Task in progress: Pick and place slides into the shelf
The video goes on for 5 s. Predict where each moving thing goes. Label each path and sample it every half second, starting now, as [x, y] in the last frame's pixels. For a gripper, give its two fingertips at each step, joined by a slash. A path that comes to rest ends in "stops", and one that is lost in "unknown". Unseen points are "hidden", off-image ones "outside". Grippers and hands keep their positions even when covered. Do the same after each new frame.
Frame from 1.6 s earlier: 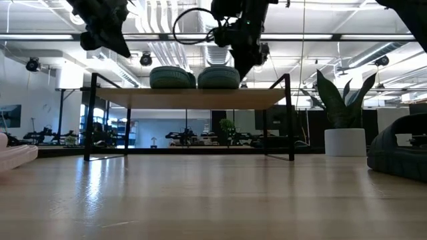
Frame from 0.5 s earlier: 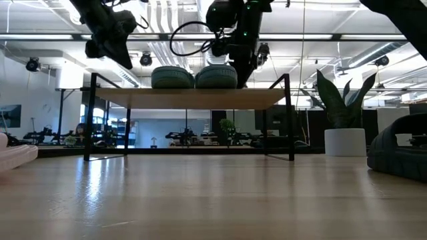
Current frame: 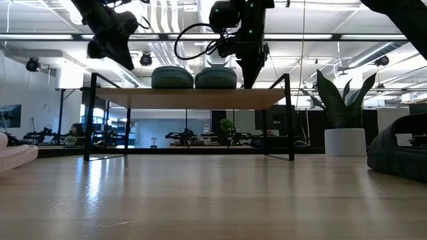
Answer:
robot's left gripper: [131, 69]/[131, 69] [146, 89]/[146, 89] [154, 89]/[154, 89] [156, 88]/[156, 88] [140, 73]/[140, 73] [136, 66]/[136, 66] [138, 71]/[138, 71] [140, 47]/[140, 47] [161, 45]/[161, 44] [171, 55]/[171, 55] [167, 70]/[167, 70]
robot's right gripper: [248, 92]/[248, 92] [247, 90]/[247, 90] [242, 89]/[242, 89] [236, 86]/[236, 86] [245, 86]/[245, 86] [229, 77]/[229, 77] [232, 82]/[232, 82] [239, 67]/[239, 67] [246, 52]/[246, 52] [251, 44]/[251, 44] [252, 43]/[252, 43]

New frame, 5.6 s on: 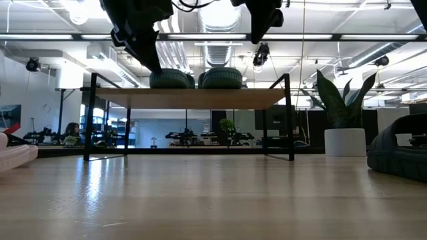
robot's left gripper: [159, 74]/[159, 74] [138, 34]/[138, 33] [118, 14]/[118, 14] [119, 16]/[119, 16] [117, 21]/[117, 21] [125, 41]/[125, 41] [141, 67]/[141, 67] [150, 82]/[150, 82] [142, 76]/[142, 76] [88, 36]/[88, 36] [39, 35]/[39, 35]
robot's right gripper: [255, 45]/[255, 45] [265, 51]/[265, 51] [254, 75]/[254, 75] [238, 81]/[238, 81] [252, 70]/[252, 70] [254, 82]/[254, 82] [242, 84]/[242, 84] [238, 86]/[238, 86] [249, 86]/[249, 86] [260, 58]/[260, 58] [269, 63]/[269, 63]

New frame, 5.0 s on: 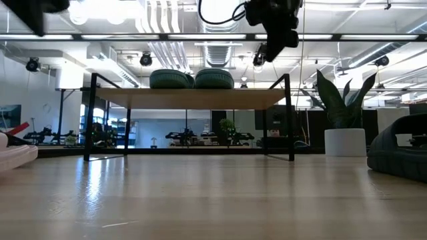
pink slide sandal: [2, 151] [2, 151] [2, 151] [11, 150] [12, 150] [12, 150] [12, 150] [13, 146] [20, 124] [51, 83] [99, 105]
robot's left gripper: [39, 35]/[39, 35] outside outside outside outside outside outside outside outside [75, 70]/[75, 70] [132, 109]/[132, 109]
robot's right gripper: [269, 63]/[269, 63] [275, 69]/[275, 69] [275, 62]/[275, 62] [269, 59]/[269, 59] [269, 58]/[269, 58] [270, 60]/[270, 60] [270, 60]/[270, 60] [270, 61]/[270, 61] [270, 61]/[270, 61] [270, 61]/[270, 61] [275, 63]/[275, 63]

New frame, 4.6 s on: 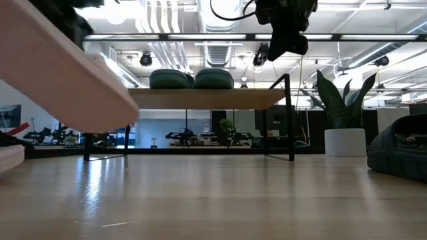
pink slide sandal: [59, 73] [109, 113] [99, 132] [94, 148] stops
robot's left gripper: [92, 80]/[92, 80] [133, 115]/[133, 115] [123, 126]/[123, 128] [114, 117]/[111, 121] [90, 74]/[82, 70] [32, 38]/[33, 23] outside outside outside outside outside
robot's right gripper: [270, 61]/[270, 61] [276, 64]/[276, 64] [279, 68]/[279, 68] [283, 73]/[283, 73] [283, 71]/[283, 71] [284, 67]/[284, 67] [290, 58]/[290, 58] [304, 42]/[304, 42] [308, 41]/[308, 41] [309, 56]/[309, 56] [310, 57]/[310, 57]

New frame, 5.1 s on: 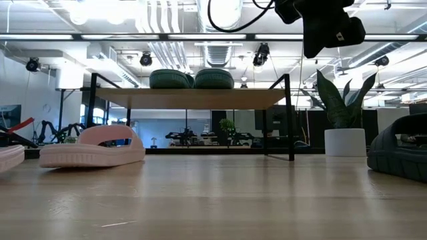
pink slide sandal: [10, 158] [10, 158] [10, 158] [13, 161] hidden hidden [155, 69] [156, 85] [157, 111] [158, 137] [159, 148]
robot's left gripper: outside outside outside outside outside [48, 6]/[47, 6] [158, 70]/[158, 70] [177, 113]/[177, 113] [167, 115]/[167, 122] [151, 125]/[148, 135] [156, 53]/[157, 44]
robot's right gripper: [310, 57]/[310, 57] [310, 57]/[310, 57] [310, 56]/[310, 56] [310, 56]/[310, 56] [310, 55]/[310, 55] [316, 26]/[316, 26] [366, 10]/[366, 10] [374, 5]/[374, 5] [374, 6]/[374, 6] [374, 5]/[374, 5] outside

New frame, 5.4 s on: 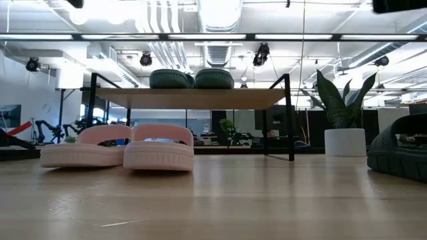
robot's left gripper: [81, 9]/outside [2, 46]/[3, 45] [13, 24]/[14, 23] [26, 15]/[26, 14] [13, 23]/[14, 21] [13, 27]/[14, 26] outside [80, 9]/outside [81, 14]/outside [75, 24]/[74, 3] [62, 24]/[59, 2]
robot's right gripper: [398, 5]/[398, 6] [298, 66]/[298, 66] [225, 135]/[225, 135] [177, 163]/[177, 164] [141, 140]/[141, 140] [138, 129]/[138, 129] [260, 64]/[260, 64] outside outside outside [397, 147]/[393, 142]

